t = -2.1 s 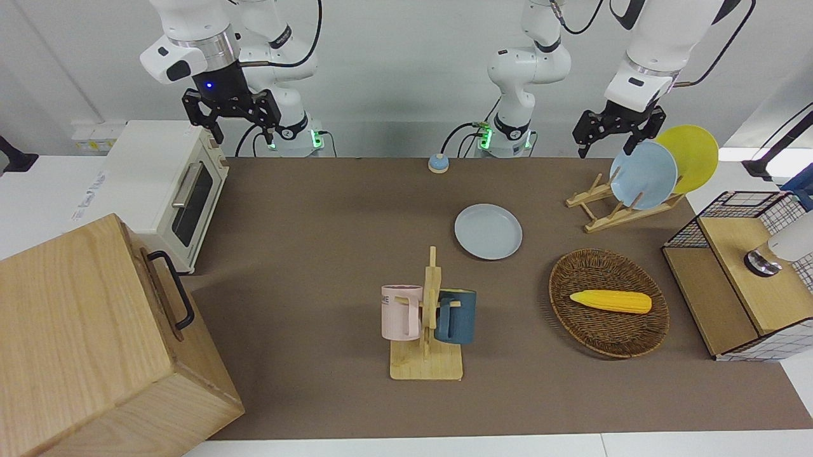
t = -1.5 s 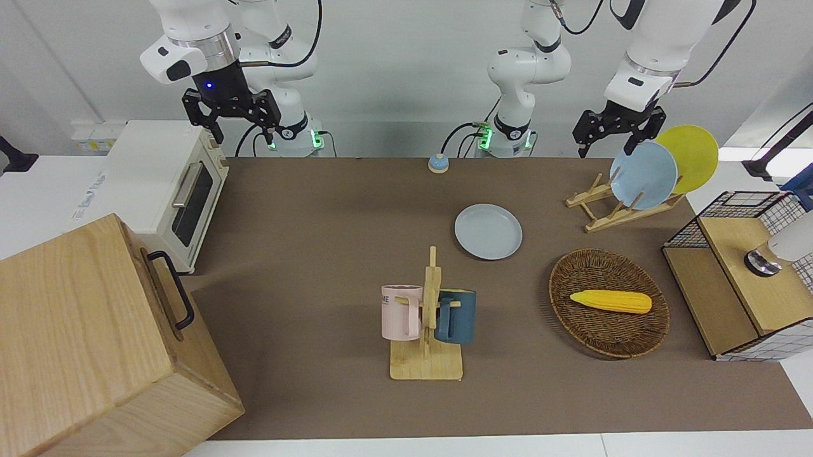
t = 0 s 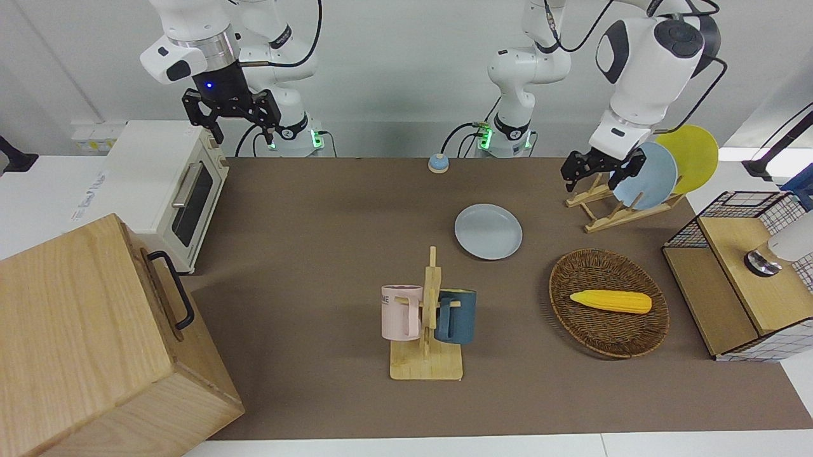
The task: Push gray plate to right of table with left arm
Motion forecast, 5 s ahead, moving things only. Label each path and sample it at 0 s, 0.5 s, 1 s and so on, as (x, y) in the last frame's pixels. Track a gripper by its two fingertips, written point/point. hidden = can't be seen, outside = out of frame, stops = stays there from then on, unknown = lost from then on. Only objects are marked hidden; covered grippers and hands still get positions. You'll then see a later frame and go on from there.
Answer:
gray plate: (488, 231) (488, 231) (488, 231) (488, 231) (488, 231) (489, 231) (491, 230) (488, 230) (484, 231) (473, 230) (451, 229)
robot's left gripper: (573, 181)/(612, 179) (550, 210)/(584, 208) (538, 218)/(570, 215) (528, 220)/(557, 217) (515, 218)/(542, 216) (509, 221)/(535, 218) (517, 223)/(521, 222) (519, 222)/(520, 222) (510, 223)/(511, 223) (500, 224)/(501, 224) (480, 223)/(481, 223)

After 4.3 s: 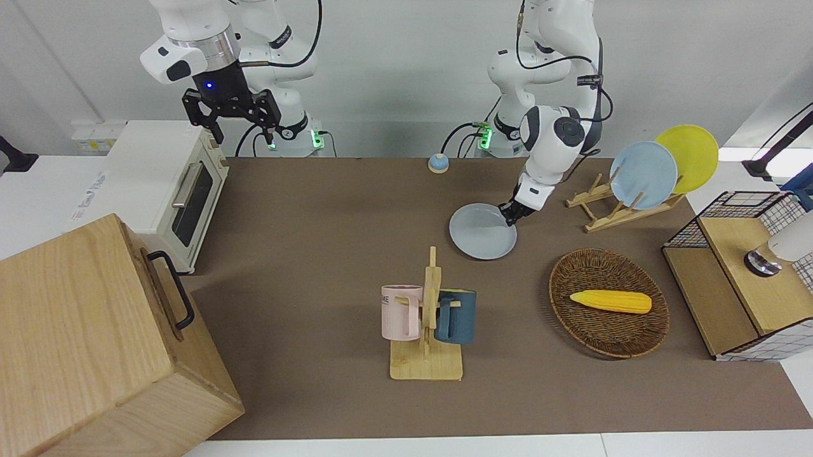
gray plate: (483, 231) (461, 230) (440, 228) (421, 227) (405, 226) (390, 225) (365, 225) (354, 224) stops
robot's left gripper: (506, 223)/(506, 223) (489, 223)/(490, 223) (469, 223)/(470, 223) (448, 221)/(449, 221) (429, 220)/(430, 220) (411, 222)/(411, 222) (392, 221)/(393, 221) (381, 219)/(382, 219) (373, 219)/(381, 219) (364, 215)/(392, 214) (385, 208)/(414, 207)

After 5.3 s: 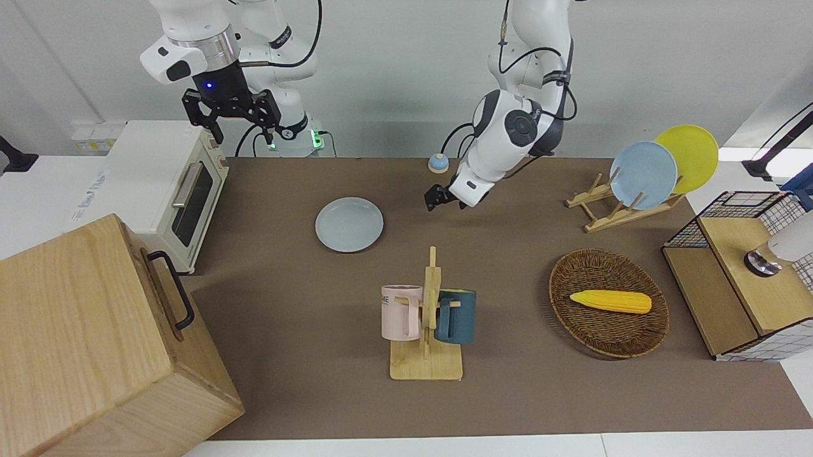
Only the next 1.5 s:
robot's left gripper: (415, 207)/(444, 205) (478, 203)/(510, 199) (525, 192)/(560, 187) (558, 167)/(596, 161)

